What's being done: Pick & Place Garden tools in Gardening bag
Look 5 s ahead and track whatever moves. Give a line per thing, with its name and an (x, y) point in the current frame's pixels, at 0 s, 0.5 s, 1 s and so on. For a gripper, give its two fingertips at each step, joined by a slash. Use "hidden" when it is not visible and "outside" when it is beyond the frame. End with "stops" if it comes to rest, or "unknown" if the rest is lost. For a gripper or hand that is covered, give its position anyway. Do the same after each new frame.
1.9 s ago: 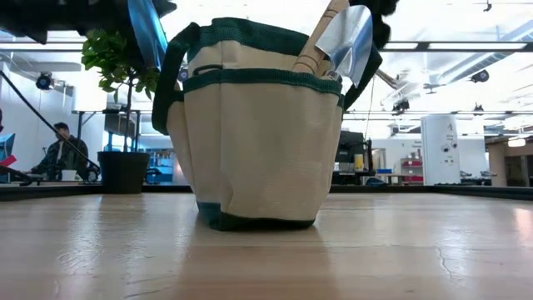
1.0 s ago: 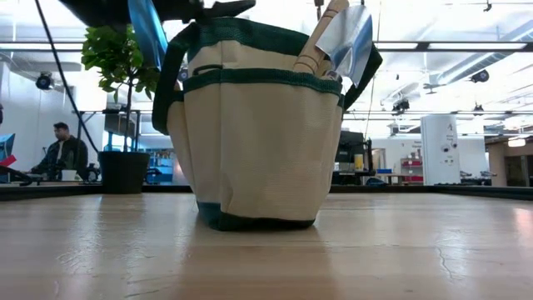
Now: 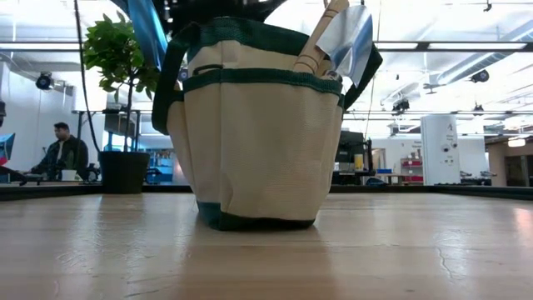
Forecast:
hand rake with wooden handle: (328, 20) (327, 25) (326, 25) (325, 25) (323, 21) (309, 16) (276, 12) (280, 8) (278, 7) (266, 8) (240, 6)
robot's left gripper: outside outside outside outside outside outside outside outside (281, 2)/outside outside outside
robot's right gripper: outside outside outside outside outside outside outside outside/(405, 1) (416, 28)/(419, 43) (404, 59)/(401, 78) (345, 52)/(339, 69)

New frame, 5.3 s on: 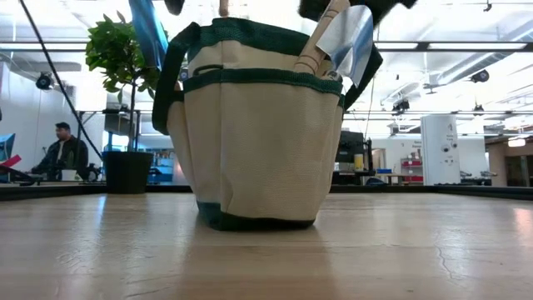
beige and green gardening bag: (260, 125) (260, 125) (260, 125) (261, 125) (265, 128) (282, 128) (304, 128) (319, 130) (327, 136) stops
hand rake with wooden handle: (224, 6) (199, 4) stops
green and white spray bottle: hidden hidden hidden hidden hidden (185, 112) (207, 121) (236, 122) (254, 119) (259, 120) (260, 120)
narrow metal trowel: (163, 71) (163, 71) (163, 71) (165, 71) (176, 71) (273, 63) (341, 59) (367, 70) (386, 87) (389, 93) (393, 93)
wide metal trowel: (335, 75) (335, 75) (335, 75) (337, 78) (349, 90) hidden hidden hidden hidden hidden hidden
robot's right gripper: (306, 72)/(302, 83) (273, 45)/(267, 59) outside (284, 19)/(273, 42) (286, 59)/(284, 63) (380, 101)/(380, 101) (371, 59)/(371, 59) (391, 113)/(391, 113) (379, 104)/(379, 104) (385, 121)/(385, 121) (386, 115)/(381, 117)

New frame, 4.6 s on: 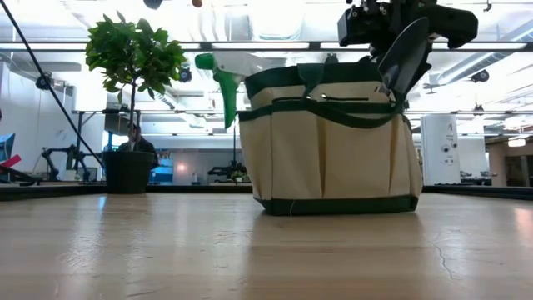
hand rake with wooden handle: (197, 3) (197, 2) (197, 2) (193, 4) (194, 9) (204, 19) (227, 34) (241, 54) (247, 75) (248, 86) hidden
green and white spray bottle: (260, 120) (260, 120) (260, 120) (260, 120) (260, 120) (260, 119) (261, 118) (263, 116) (264, 115) (265, 115) (267, 111)
narrow metal trowel: (390, 93) (394, 93) (398, 92) stops
robot's left gripper: outside outside outside outside (214, 4)/outside (203, 30)/(201, 22) (239, 41)/(238, 33) (254, 49)/(253, 41) (259, 75)/(259, 68) (258, 90)/(257, 80) (268, 89)/(268, 77)
robot's right gripper: (383, 118)/(383, 118) (387, 115)/(380, 118) (397, 98)/(382, 105) (402, 59)/(387, 72) outside/(388, 19) outside outside outside/(365, 3) outside/(364, 1) stops

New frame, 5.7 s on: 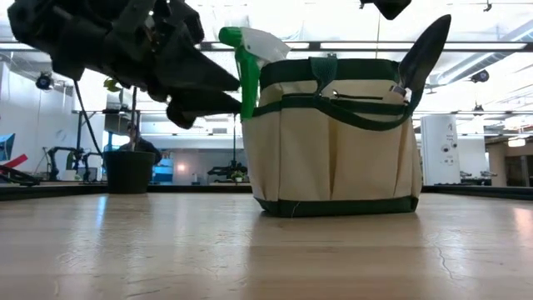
robot's left gripper: (246, 99)/(244, 76) (226, 89)/(229, 80) (241, 68)/(241, 68) (245, 51)/(245, 51) (242, 61)/(242, 61) (235, 63)/(235, 63) (221, 6)/(221, 6) outside (150, 39)/(150, 39) (150, 75)/(150, 75) (149, 101)/(149, 100)
robot's right gripper: outside outside outside outside outside outside outside outside (422, 26)/(422, 26) (436, 46)/(436, 46) (448, 56)/(448, 56)

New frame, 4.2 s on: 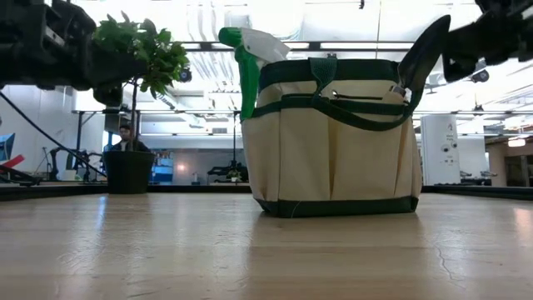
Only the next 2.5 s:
robot's left gripper: (148, 61)/(148, 61) (152, 84)/(152, 84) (149, 103)/(148, 102) stops
robot's right gripper: (428, 42)/(428, 42) (442, 41)/(442, 41) (443, 74)/(443, 74) (442, 91)/(442, 91) stops

